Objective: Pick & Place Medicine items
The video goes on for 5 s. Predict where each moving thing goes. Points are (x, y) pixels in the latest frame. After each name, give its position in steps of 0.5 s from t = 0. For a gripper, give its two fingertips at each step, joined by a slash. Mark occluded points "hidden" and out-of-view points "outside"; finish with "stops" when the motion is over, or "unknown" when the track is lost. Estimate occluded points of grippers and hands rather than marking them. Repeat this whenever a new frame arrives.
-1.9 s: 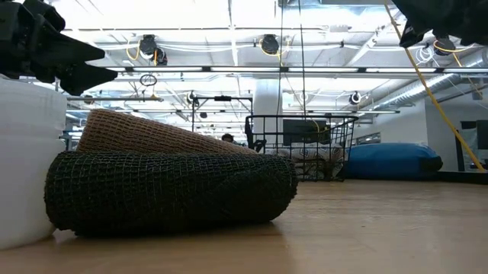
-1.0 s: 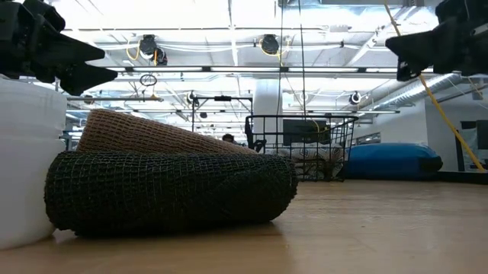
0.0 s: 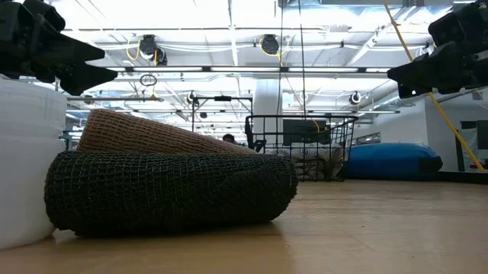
robot's left gripper: (119, 73)/(104, 53) (119, 73)/(104, 53) (120, 52)/(104, 14) (120, 64)/(111, 26) (118, 88)/(98, 49) (67, 119)/(14, 54) (42, 185)/outside (49, 218)/outside (39, 224)/outside outside outside

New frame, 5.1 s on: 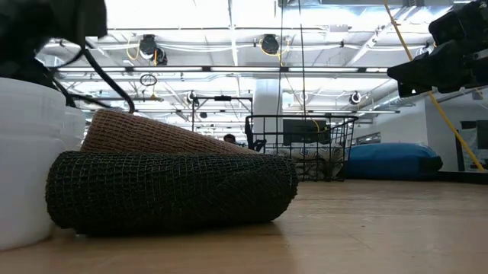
robot's left gripper: outside outside outside outside outside (30, 164)/(22, 154) (88, 20)/outside outside outside outside outside

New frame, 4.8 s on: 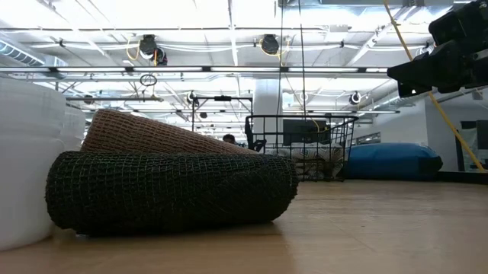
small translucent pill bottle: hidden hidden hidden hidden hidden (214, 43) (236, 64) (251, 87) (249, 95) (246, 97) (245, 98)
robot's left gripper: outside outside outside outside outside (156, 99)/(158, 97) (259, 75)/(262, 64) (258, 109)/(260, 102) (252, 113)/(253, 108) (253, 113)/(254, 108) (249, 117)/(250, 113)
robot's right gripper: (388, 82)/(388, 82) (388, 82)/(388, 82) (388, 82)/(388, 82) (388, 82)/(388, 82) (388, 82)/(388, 82) (388, 82)/(388, 82) (388, 81)/(388, 81) (388, 56)/(388, 56) outside (315, 18)/(315, 19) (254, 56)/(251, 76)

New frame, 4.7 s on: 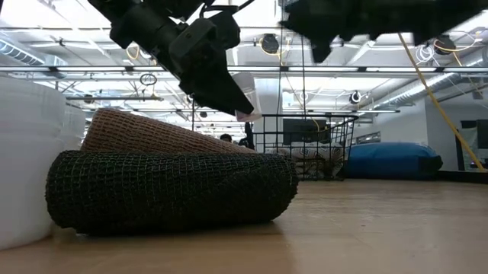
small translucent pill bottle: (245, 97) (244, 98) (244, 99) (249, 81) (267, 62) (277, 44) (258, 35) (246, 40) (246, 47) (246, 47) (244, 22)
robot's left gripper: (251, 115)/(252, 110) (249, 117)/(250, 113) (249, 117)/(250, 112) (250, 116)/(252, 110) (266, 88)/(271, 73) (260, 73)/(265, 54) (256, 62)/(260, 40) (256, 62)/(259, 50) (255, 72)/(257, 62) (256, 71)/(258, 61) (258, 38)/(258, 26)
robot's right gripper: (282, 17)/(278, 28) (244, 68)/(244, 85) (240, 84)/(241, 94) (241, 81)/(242, 88) (261, 39)/(261, 47) (281, 27)/(280, 35) (248, 20)/(248, 30) (244, 22)/(244, 32) (259, 11)/(259, 31) (261, 25)/(260, 40) (257, 28)/(257, 44)

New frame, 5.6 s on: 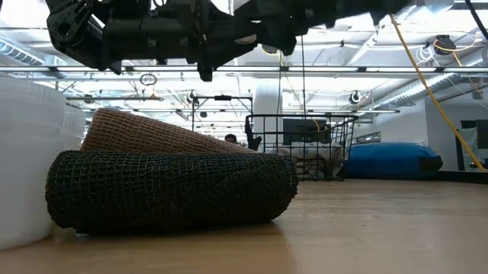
small translucent pill bottle: (245, 18) (245, 17) (245, 16) (245, 16) (247, 20) (249, 38) (249, 59) (248, 54) (247, 53) (238, 47) (220, 49)
robot's left gripper: (258, 37)/(258, 24) (258, 36)/(258, 23) (258, 35)/(258, 22) (259, 36)/(258, 23) (258, 46)/(259, 32) (208, 56)/(206, 40) (230, 37)/(225, 20) (247, 54)/(242, 39) (251, 62)/(248, 53) (249, 53)/(247, 47) (217, 47)/(218, 44)
robot's right gripper: (238, 23)/(241, 40) (247, 25)/(248, 38) (247, 20)/(247, 35) (242, 18)/(242, 35) (240, 27)/(241, 36) (246, 42)/(247, 50) (245, 62)/(246, 69) (245, 56)/(245, 63) (246, 60)/(246, 67) (246, 57)/(246, 68) (276, 36)/(274, 55)

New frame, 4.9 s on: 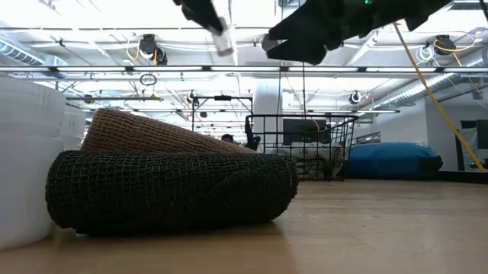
small translucent pill bottle: (221, 37) (213, 101) hidden hidden hidden hidden hidden hidden hidden hidden hidden
robot's left gripper: (221, 37)/(222, 34) (214, 99)/(217, 97) (221, 145)/(224, 144) (221, 151)/(225, 150) (218, 157)/(223, 156) (219, 156)/(225, 156) (216, 116)/(222, 117) (218, 45)/(220, 37) (137, 21)/outside (109, 69)/(88, 40) (63, 68)/(16, 46)
robot's right gripper: (271, 38)/(270, 57) (275, 43)/(274, 59) (272, 50)/(274, 64) (272, 49)/(274, 63) (272, 49)/(274, 63) (272, 49)/(274, 63) (272, 49)/(274, 63) (274, 51)/(276, 67) (274, 50)/(276, 67) (283, 26)/(280, 50) (297, 12)/(287, 40)

